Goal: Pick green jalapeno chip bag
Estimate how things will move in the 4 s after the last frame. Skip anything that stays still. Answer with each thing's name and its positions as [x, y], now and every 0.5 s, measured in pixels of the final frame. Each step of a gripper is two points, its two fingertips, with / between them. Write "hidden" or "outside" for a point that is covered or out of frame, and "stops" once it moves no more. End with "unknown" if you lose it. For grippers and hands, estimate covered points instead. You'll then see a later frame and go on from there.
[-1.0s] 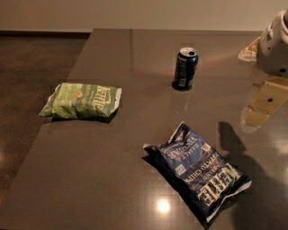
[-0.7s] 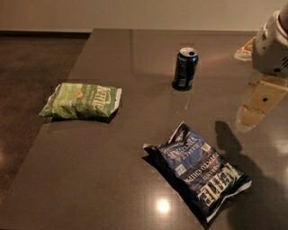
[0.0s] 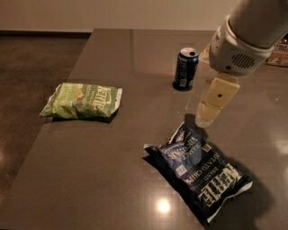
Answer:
green jalapeno chip bag: [82, 101] [82, 101] [82, 101] [82, 101] [82, 101] [82, 100] [81, 98] [87, 83] [93, 67]
robot gripper: [202, 124]/[202, 58] [160, 117]/[164, 58] [126, 111]/[134, 57] [101, 115]/[111, 67] [92, 122]/[99, 80] [93, 120]/[97, 88] [96, 109]/[99, 101] [102, 90]/[105, 83] [108, 71]/[111, 65]

